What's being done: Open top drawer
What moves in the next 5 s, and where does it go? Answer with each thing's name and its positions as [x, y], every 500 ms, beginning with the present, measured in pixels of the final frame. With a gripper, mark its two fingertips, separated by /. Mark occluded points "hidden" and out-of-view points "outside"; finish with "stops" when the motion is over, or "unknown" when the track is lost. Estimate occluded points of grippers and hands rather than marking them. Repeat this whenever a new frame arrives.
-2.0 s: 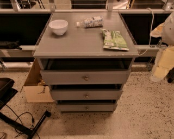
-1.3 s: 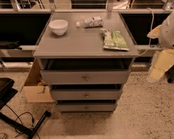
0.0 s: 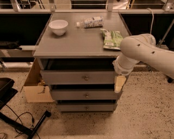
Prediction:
gray top drawer with metal knob: [86, 58] [86, 58] [86, 58] [86, 58] [86, 59] [86, 61] [86, 62] stops
white gripper with yellow fingers: [117, 92]/[113, 63] [113, 91]/[111, 66] [111, 87]/[111, 72] [112, 82]/[111, 76] [112, 80]/[112, 77] [113, 80]/[113, 77] [114, 80]/[113, 77] [114, 81]/[114, 78] [114, 81]/[114, 78] [115, 85]/[114, 76] [117, 93]/[114, 68]

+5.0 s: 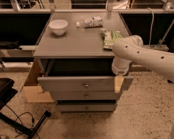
gray top drawer with metal knob: [86, 63] [86, 63] [86, 64] [86, 64] [86, 65] [86, 68] [86, 72] [86, 74] [86, 75] stops
white gripper with yellow fingers: [117, 93]/[114, 68] [117, 94]/[115, 69] [117, 93]/[115, 74] [115, 92]/[114, 81] [114, 91]/[114, 87] [113, 91]/[113, 88] [114, 93]/[113, 90] [116, 96]/[116, 92] [119, 98]/[118, 94] [120, 99]/[119, 94] [118, 98]/[117, 90]

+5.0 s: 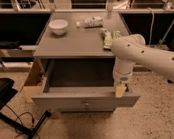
gray top drawer with metal knob: [86, 76] [86, 76] [86, 77] [86, 78] [86, 79] [86, 83] [86, 83] [86, 84] [86, 85] [86, 86] [86, 87]
white gripper with yellow fingers: [118, 98]/[117, 90] [120, 106]/[116, 82] [118, 109]/[115, 85] [116, 109]/[114, 95] [113, 109]/[112, 104] [114, 111]/[113, 107] [114, 110]/[113, 106] [115, 112]/[114, 107] [116, 113]/[115, 109] [117, 115]/[116, 110] [118, 116]/[117, 111]

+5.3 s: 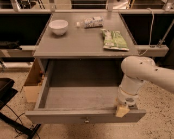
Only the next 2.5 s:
white gripper with yellow fingers: [118, 116]/[117, 112] [118, 117]/[117, 112] [118, 117]/[117, 113] [121, 119]/[118, 109] [129, 122]/[121, 98] [134, 125]/[122, 91]

